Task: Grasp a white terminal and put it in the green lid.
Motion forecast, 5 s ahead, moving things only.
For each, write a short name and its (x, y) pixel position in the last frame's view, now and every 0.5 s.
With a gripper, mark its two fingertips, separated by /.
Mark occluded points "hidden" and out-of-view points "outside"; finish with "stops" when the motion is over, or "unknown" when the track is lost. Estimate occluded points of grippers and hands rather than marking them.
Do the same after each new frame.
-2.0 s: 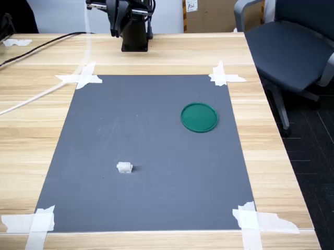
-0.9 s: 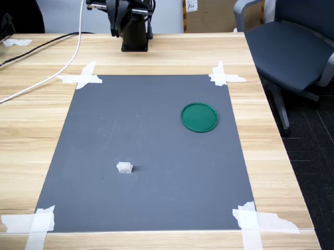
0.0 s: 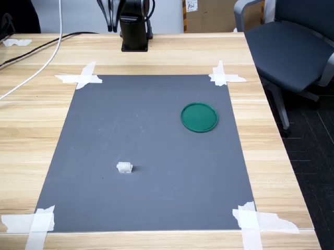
gripper: (115, 36)/(115, 36) (100, 66)/(100, 66) (91, 99)/(85, 101) (84, 126)/(51, 136) (116, 130)/(88, 144) (117, 133)/(96, 149) (126, 146)/(109, 163) (131, 154)/(115, 172) (132, 158)/(116, 175) (131, 160)/(116, 176) (127, 163)/(123, 167)

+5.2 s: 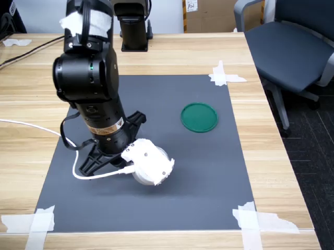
white terminal: (128, 167) (132, 140) (144, 96) (169, 86) (194, 82) (205, 89) (199, 108) (193, 119) (191, 123) stops
gripper: (127, 162)/(123, 166) (120, 142)/(116, 146) (143, 91)/(139, 95) (167, 86)/(164, 89) (197, 77)/(196, 80) (204, 89)/(203, 93) (199, 100)/(198, 105) (195, 101)/(193, 113) (201, 96)/(199, 108) (199, 82)/(188, 86) (117, 10)/(117, 10)

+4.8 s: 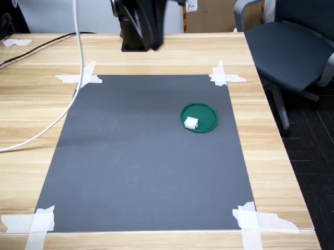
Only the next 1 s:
gripper: (147, 39)/(145, 39) (102, 13)/(102, 13) (115, 34)/(115, 34)

